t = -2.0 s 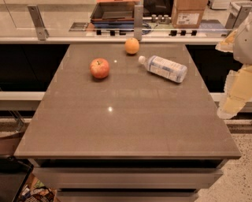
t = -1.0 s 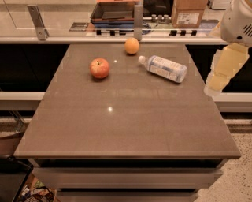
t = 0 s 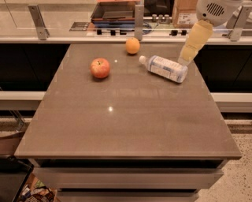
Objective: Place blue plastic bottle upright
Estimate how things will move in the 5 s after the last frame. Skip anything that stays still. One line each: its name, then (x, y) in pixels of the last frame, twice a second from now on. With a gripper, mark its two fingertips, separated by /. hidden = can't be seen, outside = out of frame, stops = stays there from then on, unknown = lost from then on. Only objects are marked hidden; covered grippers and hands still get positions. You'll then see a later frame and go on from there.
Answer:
robot gripper with yellow fingers: (183, 63)/(189, 44) (175, 61)/(182, 44) (167, 62)/(174, 46) (160, 63)/(168, 49) (159, 66)/(167, 52) (158, 71)/(166, 56) (157, 75)/(166, 59) (158, 78)/(165, 62) (159, 78)/(165, 66) (159, 77)/(164, 66) (159, 75)/(165, 64)

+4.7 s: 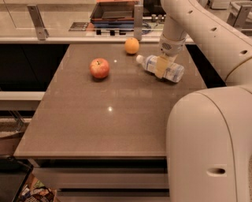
clear plastic bottle with blue label: (162, 68) (164, 65) (165, 63) (166, 57) (164, 50) (163, 46) (163, 42) (162, 46) (160, 49) (159, 49) (158, 46)
robot gripper with yellow fingers: (158, 77)/(164, 66) (160, 75)/(165, 63) (162, 72)/(167, 61) (162, 66)/(167, 55) (160, 60)/(164, 50) (159, 56)/(163, 47) (157, 53)/(161, 44) (155, 58)/(159, 48) (153, 61)/(156, 51) (151, 61)/(155, 51) (150, 58)/(153, 49)

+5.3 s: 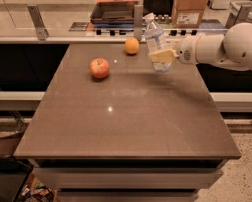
clear plastic bottle with blue label: (157, 45) (157, 49) (157, 51) (157, 51) (156, 51) (156, 51) (156, 51) (157, 48) (158, 40) (159, 38) (160, 40)
robot gripper with yellow fingers: (149, 57)/(153, 47) (149, 59)/(153, 50) (148, 62)/(152, 52) (148, 61)/(152, 52) (148, 61)/(152, 52) (148, 61)/(152, 52) (148, 61)/(152, 52) (148, 59)/(153, 50) (149, 51)/(154, 42) (149, 50)/(154, 41) (150, 51)/(156, 43)

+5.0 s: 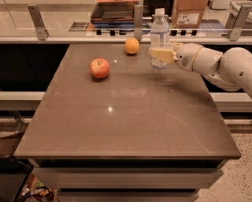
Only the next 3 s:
clear plastic bottle with blue label: (160, 40) (160, 44) (159, 49) (159, 52) stops
robot gripper with yellow fingers: (150, 51)/(156, 43) (150, 55)/(156, 46) (149, 59)/(156, 50) (149, 61)/(156, 52) stops

